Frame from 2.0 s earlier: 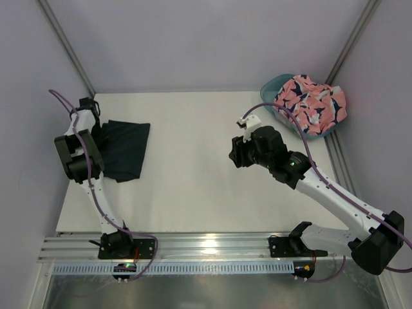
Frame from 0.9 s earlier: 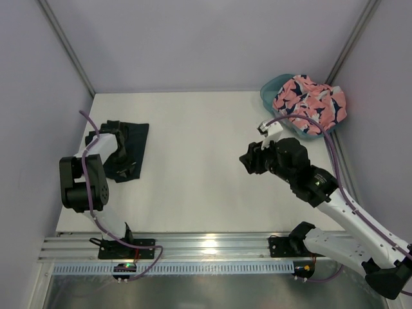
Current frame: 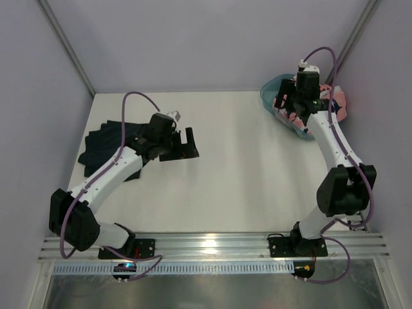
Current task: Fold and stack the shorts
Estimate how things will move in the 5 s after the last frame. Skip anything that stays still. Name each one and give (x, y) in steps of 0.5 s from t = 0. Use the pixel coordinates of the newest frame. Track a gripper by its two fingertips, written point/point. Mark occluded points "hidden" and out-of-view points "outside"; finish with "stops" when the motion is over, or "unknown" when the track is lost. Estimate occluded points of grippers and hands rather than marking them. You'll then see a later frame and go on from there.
pink shark-print shorts: (310, 104) (310, 104) (311, 104) (327, 59) (265, 138) (238, 164) (235, 166) (236, 164) stops
robot's left gripper: (177, 157)/(198, 154) (186, 158)/(206, 156) (186, 157)/(206, 155) (186, 154)/(205, 151) (168, 148)/(189, 145) (170, 158)/(190, 154) (185, 170)/(201, 166) (182, 189)/(197, 186) (193, 199)/(205, 198) (207, 207)/(220, 208) (212, 200)/(220, 200)
robot's right gripper: (279, 102)/(299, 106) (292, 108)/(309, 113) (309, 104)/(309, 104) (355, 26)/(355, 26) (264, 102)/(264, 102) (216, 159)/(221, 156) (218, 163)/(227, 158) (221, 196)/(228, 191) (220, 193)/(227, 189) (224, 188)/(224, 188) (231, 184)/(231, 184)

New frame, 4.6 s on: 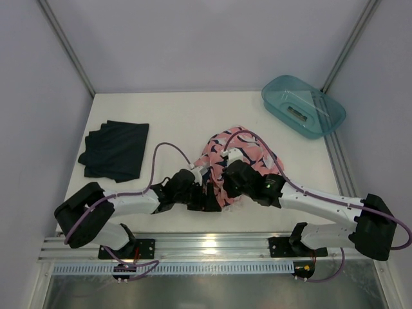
pink shark-print shorts: (236, 164) (238, 163) (239, 162) (239, 161) (239, 161) (239, 161) (235, 161) (226, 162) (198, 90) (207, 139) (212, 156)
robot's left gripper: (207, 207)/(221, 208) (214, 200)/(217, 200) (217, 198)/(217, 198) (218, 198)/(218, 198) (219, 195)/(219, 195) (218, 194)/(219, 194) (216, 195)/(216, 195) (196, 192)/(196, 192) (166, 64)/(167, 64) (174, 185)/(176, 183) (161, 183)/(172, 175)
robot's right gripper: (224, 186)/(224, 186) (238, 180)/(238, 180) (234, 184)/(246, 181) (223, 195)/(235, 190) (238, 186)/(243, 185) (242, 182)/(253, 181) (250, 184)/(251, 184) (258, 173)/(258, 173) (249, 45)/(249, 45) (257, 167)/(257, 167) (255, 192)/(266, 196)

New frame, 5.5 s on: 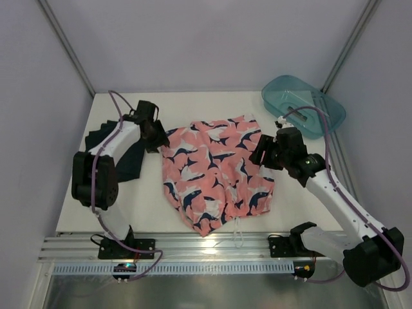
pink shark-print shorts: (216, 171) (216, 171) (216, 171) (217, 171) (219, 168) (225, 155) stops
robot's left gripper: (160, 152)/(169, 147) (173, 138)/(173, 137) (173, 112)/(174, 111) (163, 167)/(175, 163) (174, 168)/(174, 168) (183, 133)/(183, 133) (169, 140)/(177, 139) (181, 180)/(189, 179) (166, 175)/(175, 173) (202, 165)/(212, 169) (232, 196)/(242, 206)
robot's right gripper: (250, 158)/(264, 161) (253, 185)/(266, 187) (258, 192)/(269, 196) (254, 191)/(265, 195) (255, 189)/(266, 193) (255, 196)/(264, 199) (254, 192)/(262, 194) (239, 194)/(245, 195) (244, 208)/(250, 209) (256, 166)/(268, 172) (280, 134)/(291, 142)

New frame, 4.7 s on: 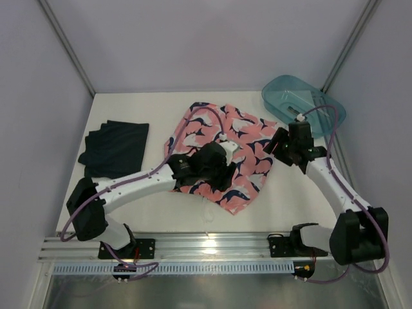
pink shark-print shorts: (222, 154) (222, 154) (222, 154) (222, 156) (219, 158) (226, 162) (238, 166) (225, 161) (212, 160) (208, 162) (205, 160)
robot's left gripper: (221, 178)/(231, 184) (234, 196)/(244, 206) (235, 202)/(245, 212) (236, 210)/(239, 212) (227, 213)/(227, 213) (226, 214)/(227, 214) (233, 222)/(233, 222) (192, 189)/(192, 189) (161, 189)/(167, 188) (161, 168)/(172, 167) (159, 170)/(170, 169)
robot's right gripper: (265, 150)/(277, 157) (278, 133)/(288, 141) (275, 135)/(284, 141) (275, 135)/(283, 140) (272, 139)/(280, 144) (285, 148)/(285, 148) (311, 142)/(311, 142) (257, 100)/(257, 100) (229, 118)/(235, 120) (239, 120)/(249, 121) (246, 151)/(257, 152)

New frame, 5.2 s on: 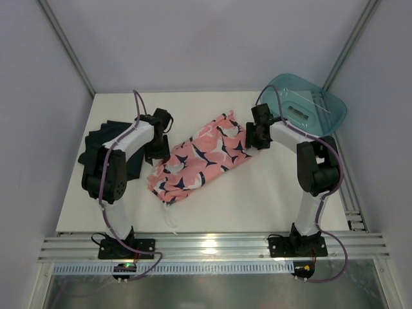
pink shark-print shorts: (203, 158) (205, 150) (205, 150) (205, 151) (205, 151) (205, 151) (208, 154) (212, 158) stops
robot's left gripper: (154, 165)/(164, 163) (163, 176)/(173, 173) (167, 159)/(177, 156) (168, 182)/(176, 179) (168, 179)/(178, 176) (168, 151)/(179, 148) (164, 165)/(174, 161) (179, 169)/(189, 166) (180, 166)/(185, 164) (175, 164)/(180, 163) (188, 179)/(192, 178)
robot's right gripper: (248, 148)/(258, 149) (241, 129)/(250, 128) (233, 123)/(243, 122) (197, 179)/(204, 178) (208, 187)/(217, 185) (204, 176)/(213, 174) (187, 196)/(195, 193) (209, 199)/(218, 194) (191, 195)/(194, 193) (194, 195)/(198, 193) (209, 202)/(212, 200)

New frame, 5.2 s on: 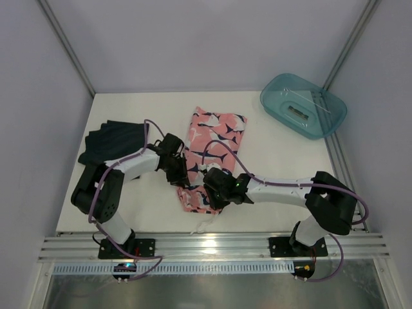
robot's left gripper: (185, 186)/(189, 185) (178, 174)/(190, 171) (174, 203)/(187, 198) (174, 198)/(185, 193) (176, 199)/(188, 193) (188, 197)/(188, 197) (179, 194)/(195, 186) (188, 199)/(192, 197) (198, 191)/(198, 191) (194, 196)/(194, 196) (190, 197)/(190, 197)
robot's right gripper: (211, 206)/(214, 205) (211, 199)/(214, 197) (211, 201)/(214, 200) (212, 194)/(216, 191) (214, 195)/(221, 192) (203, 201)/(216, 188) (204, 203)/(216, 190) (205, 205)/(217, 190) (199, 212)/(207, 195) (200, 203)/(205, 192) (202, 205)/(205, 198)

